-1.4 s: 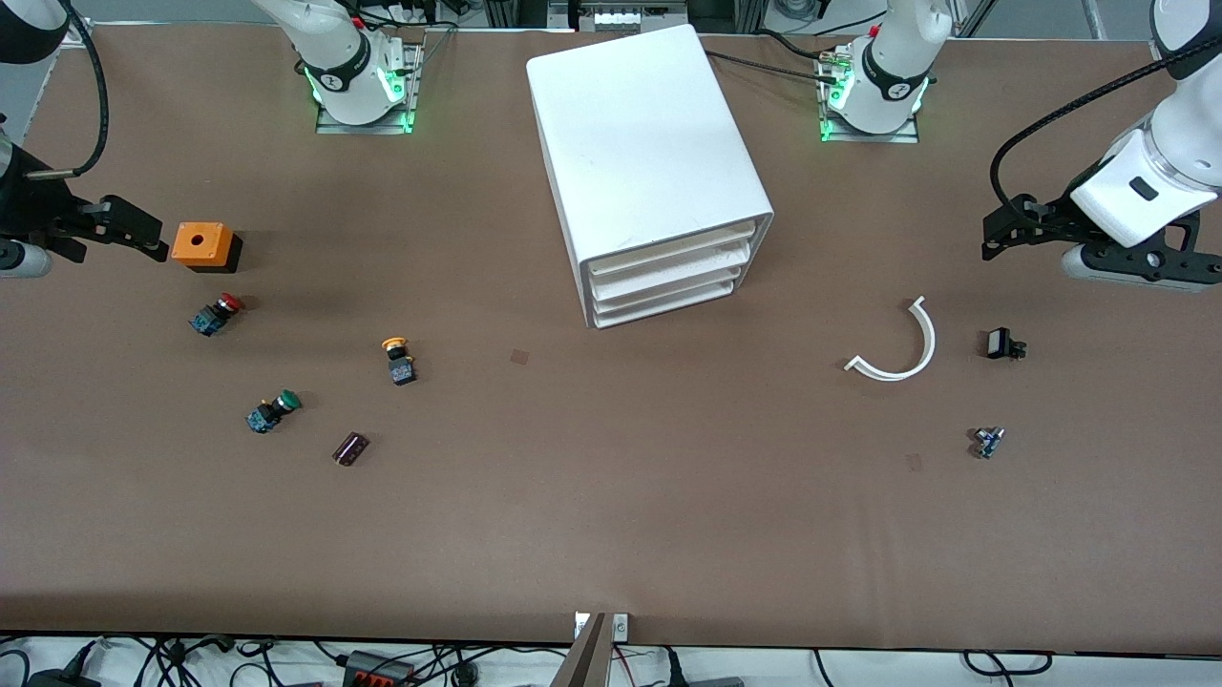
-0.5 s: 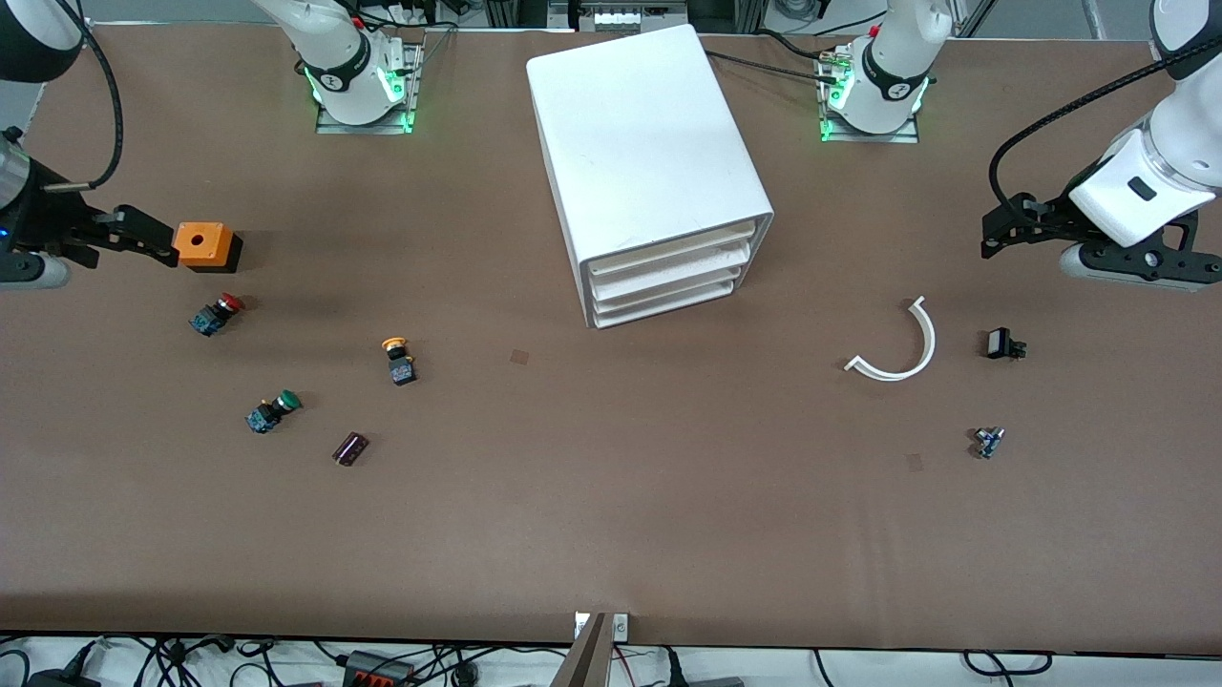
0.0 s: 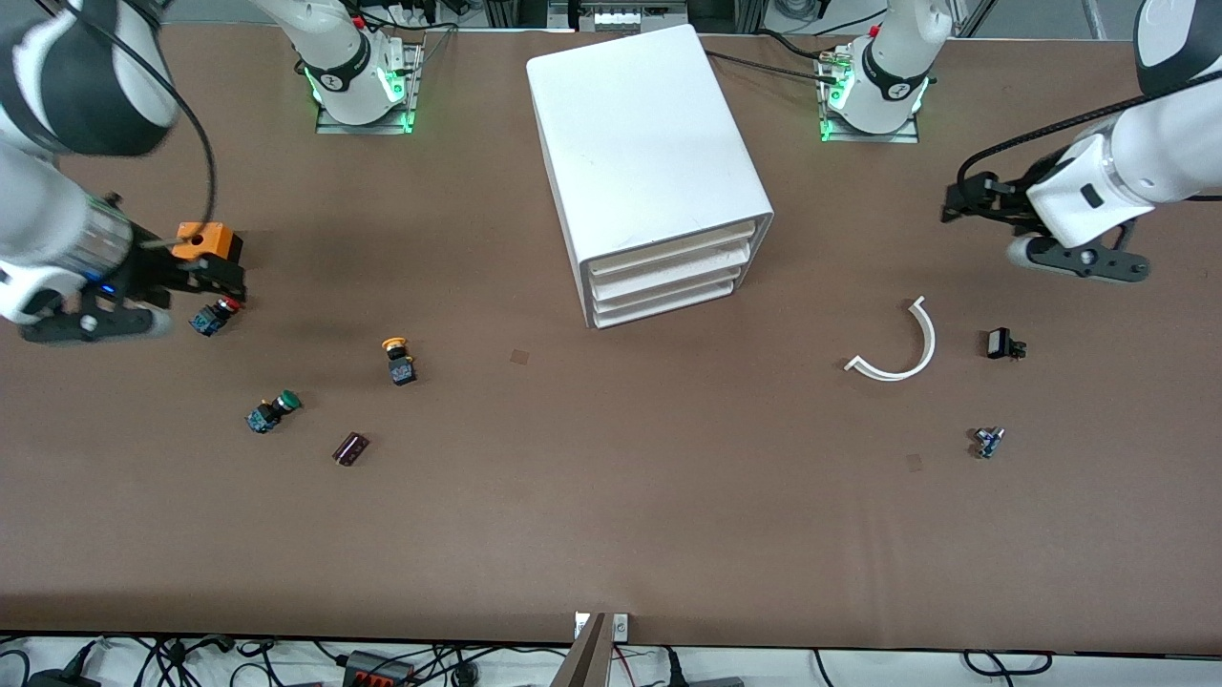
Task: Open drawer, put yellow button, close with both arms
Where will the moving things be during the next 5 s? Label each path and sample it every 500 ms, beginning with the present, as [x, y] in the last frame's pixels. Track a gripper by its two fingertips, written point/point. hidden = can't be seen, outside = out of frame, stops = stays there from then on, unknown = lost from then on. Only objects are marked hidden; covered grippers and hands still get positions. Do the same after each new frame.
yellow push button: [399, 361] [399, 361] [399, 361] [399, 361] [399, 361] [399, 361] [399, 361] [380, 381] [415, 370] [535, 324] [598, 304]
white drawer: [670, 246] [670, 246] [670, 246] [670, 246] [670, 246] [670, 246] [680, 266] [686, 283] stops
robot's left gripper: [942, 215]/[1008, 228] [820, 202]/[863, 230] [763, 252]/[782, 284] [733, 244]/[737, 268] [714, 233]/[717, 250] [710, 234]/[711, 240] [728, 276]/[729, 282] [740, 312]/[741, 321] [773, 318]/[790, 342] [831, 324]/[879, 330] [903, 345]/[965, 347]
robot's right gripper: [172, 303]/[241, 297] [280, 355]/[341, 343] [331, 378]/[385, 365] [359, 385]/[408, 367] [369, 379]/[416, 362] [378, 374]/[418, 358] [388, 368]/[409, 359] [371, 395]/[395, 386] [392, 394]/[419, 382] [513, 342]/[542, 328] [621, 312]/[648, 300]

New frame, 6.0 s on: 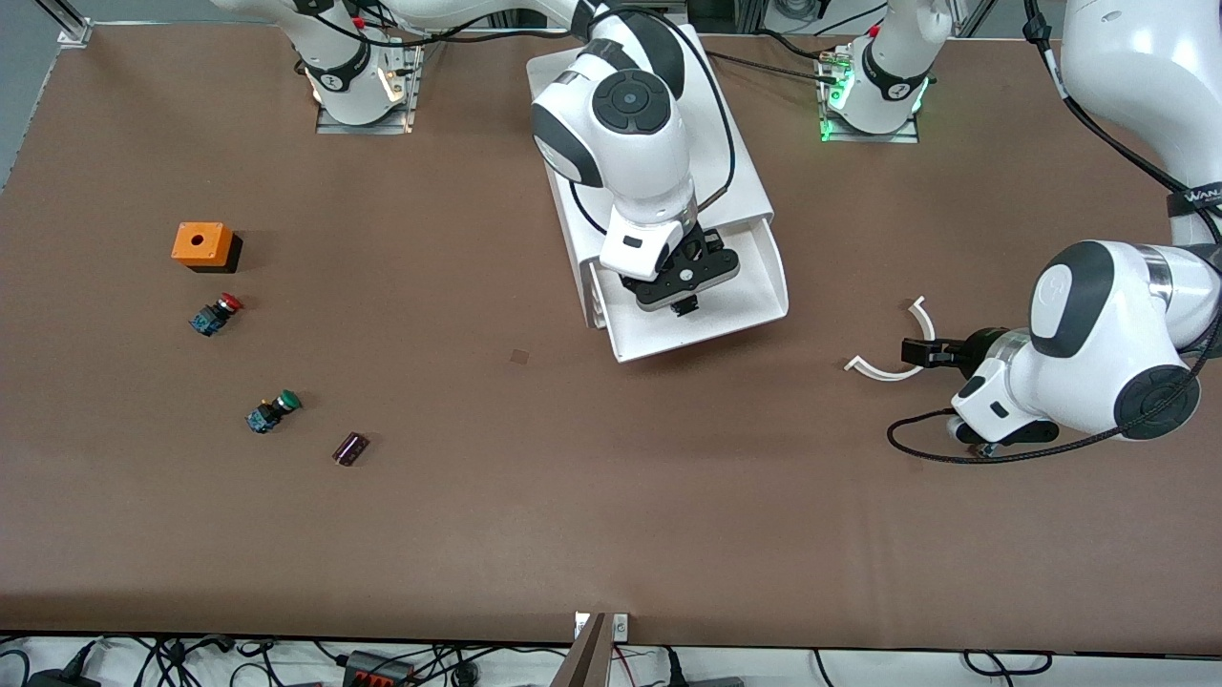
white drawer: [687, 288] [687, 288] [687, 288] [687, 288] [687, 288] [687, 288] [685, 283] [676, 261] [671, 248] stops
robot's left gripper: [906, 345]/[965, 343] [904, 344]/[963, 344] [903, 345]/[962, 344] [876, 368]/[936, 366] [798, 400]/[857, 391] [719, 385]/[775, 375] [672, 351]/[727, 338] [652, 295]/[707, 285] [646, 275]/[701, 266] [682, 299]/[738, 288] [854, 342]/[921, 338]
robot's right gripper: [666, 300]/[692, 290] [670, 297]/[696, 287] [658, 297]/[711, 279] [641, 308]/[703, 292] [500, 340]/[568, 339] [373, 362]/[445, 360] [282, 355]/[354, 353] [164, 334]/[240, 342] [96, 322]/[172, 333] [49, 312]/[127, 319] [38, 292]/[117, 296]

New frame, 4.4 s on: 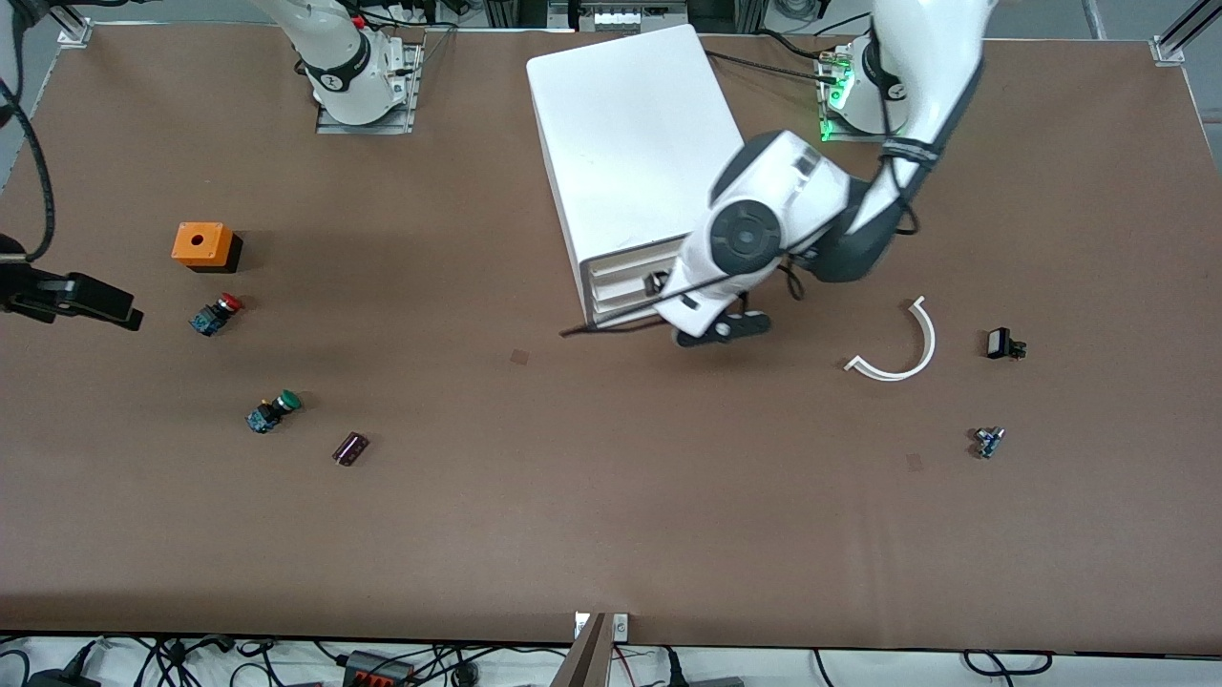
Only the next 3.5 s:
robot's left gripper: [664, 287]/[719, 277] [829, 345]/[895, 340] [954, 311]/[1029, 317] [1014, 286]/[1091, 296] [1004, 248]/[1079, 257] stops
robot's right gripper: [57, 315]/[135, 322] [35, 292]/[114, 297] [61, 280]/[136, 284] [67, 247]/[141, 251] stops

